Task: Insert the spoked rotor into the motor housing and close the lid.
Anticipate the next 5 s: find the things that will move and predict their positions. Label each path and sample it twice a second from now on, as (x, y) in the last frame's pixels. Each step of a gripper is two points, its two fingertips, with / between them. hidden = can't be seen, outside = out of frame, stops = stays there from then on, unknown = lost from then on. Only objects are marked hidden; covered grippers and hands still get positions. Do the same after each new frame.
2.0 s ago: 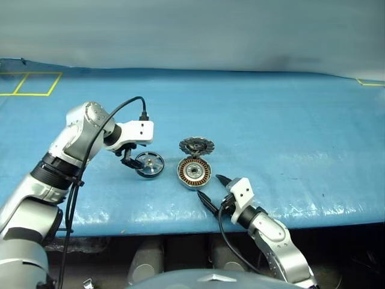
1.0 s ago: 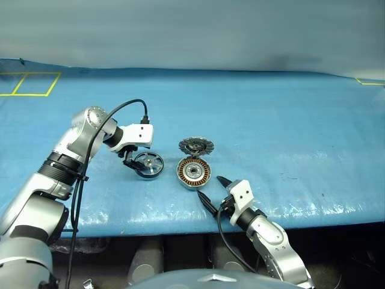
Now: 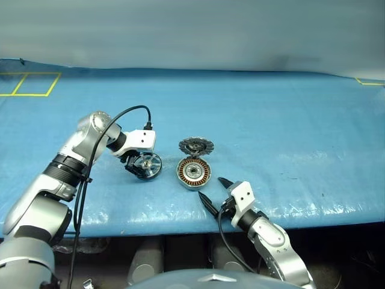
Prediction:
spoked rotor: (147, 166) (148, 163) (150, 155) (169, 165) (188, 163) (194, 166) (192, 167) (191, 168) (196, 169) stops
left gripper: (146, 175)/(150, 157) (148, 166)/(150, 158) (150, 159)/(152, 151) (168, 169)/(170, 160) (187, 166)/(189, 157) (194, 170)/(196, 161) (190, 170)/(192, 161) (189, 171)/(192, 162) (189, 174)/(195, 161) (190, 178)/(197, 158) (178, 181)/(180, 177)
right gripper: (199, 191)/(218, 177) (199, 191)/(218, 177) (201, 191)/(220, 176) (207, 190)/(226, 176) (205, 191)/(224, 175) (203, 192)/(222, 176) (203, 191)/(223, 175) (204, 190)/(224, 175) (204, 193)/(223, 178) (205, 193)/(224, 178) (221, 183)/(235, 170)

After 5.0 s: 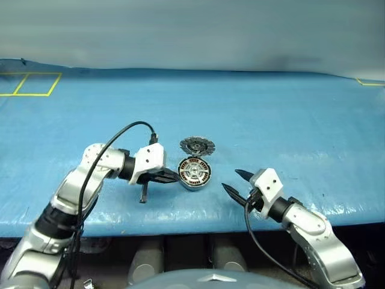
spoked rotor: (194, 172) (197, 172) (196, 172) (198, 173) (197, 173) (202, 173) (197, 175) (197, 174) (197, 174) hidden hidden
round motor housing: (194, 173) (197, 174) (196, 174) (198, 175) (197, 175) (202, 175) (197, 176) stops
round metal lid: (197, 146) (200, 146) (200, 147) (202, 148) (200, 148) (201, 153) (196, 170) (197, 167) (198, 169) (197, 171) (197, 172)
left gripper: (178, 181)/(180, 177) (168, 185)/(170, 182) (168, 183)/(168, 180) (167, 181)/(166, 179) (174, 178)/(173, 176) (195, 190)/(193, 188) (211, 204)/(210, 202) (198, 199)/(196, 197) (194, 196)/(192, 194) (193, 196)/(191, 194) (189, 194)/(188, 193)
right gripper: (221, 183)/(235, 170) (197, 161)/(197, 157) (202, 167)/(203, 164) (220, 156)/(221, 153) (236, 131)/(239, 128) (202, 144)/(204, 141) (194, 164)/(196, 162) (188, 154)/(190, 151) (183, 164)/(184, 162) (185, 171)/(187, 169) (192, 163)/(198, 158)

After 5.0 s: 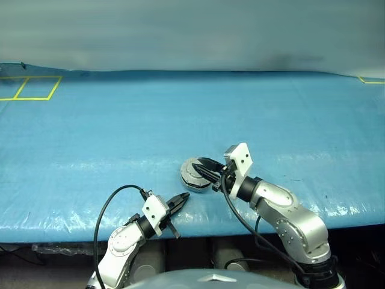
left gripper: (189, 194)/(188, 193) (174, 179)/(173, 177) (174, 188)/(173, 185) (173, 189)/(171, 187) (167, 183)/(166, 181) (178, 157)/(176, 155) (183, 155)/(181, 153) (184, 161)/(183, 158) (186, 166)/(184, 163) stops
right gripper: (192, 163)/(198, 158) (183, 170)/(203, 155) (185, 175)/(200, 160) (183, 174)/(198, 160) (182, 175)/(197, 160) (181, 175)/(195, 160) (186, 175)/(201, 161) (195, 175)/(212, 163) (204, 176)/(223, 165) (208, 169)/(217, 172) (203, 172)/(210, 184)

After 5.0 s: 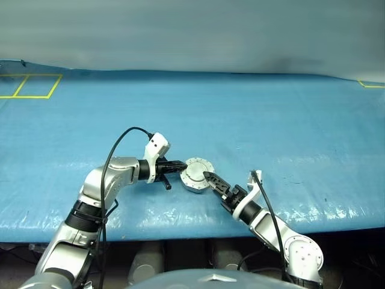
round motor housing: (197, 176) (197, 176) (198, 176) (197, 176) (197, 166) (196, 154) (189, 144) (179, 146) (175, 154) (167, 147) (155, 135)
round metal lid: (197, 173) (197, 173) (198, 174) (197, 173) (197, 163) (196, 152) (189, 141) (179, 142) (174, 151) (166, 144) (154, 131)
left gripper: (187, 166)/(185, 164) (187, 166)/(185, 164) (188, 166)/(186, 164) (186, 167)/(185, 164) (177, 160)/(176, 161) (166, 151)/(164, 156) (165, 145)/(165, 158) (170, 144)/(171, 160) (173, 145)/(173, 160) (166, 138)/(166, 152) (155, 126)/(155, 139)
right gripper: (203, 172)/(210, 184) (205, 172)/(208, 187) (201, 172)/(204, 187) (204, 179)/(206, 188) (203, 170)/(205, 179) (202, 159)/(204, 167) (196, 148)/(198, 157) (188, 150)/(190, 159) (183, 157)/(186, 166) (184, 162)/(191, 166) (187, 168)/(200, 164)

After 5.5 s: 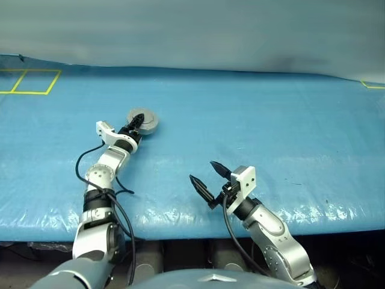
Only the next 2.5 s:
left gripper: (143, 114)/(143, 125) (150, 108)/(149, 122) (152, 127)/(144, 137) (152, 167)/(132, 164) (155, 168)/(130, 159) (155, 169)/(130, 160)
right gripper: (189, 175)/(210, 161) (188, 180)/(209, 165) (190, 180)/(211, 166) (196, 174)/(217, 161) (203, 168)/(226, 157) (203, 168)/(226, 157)

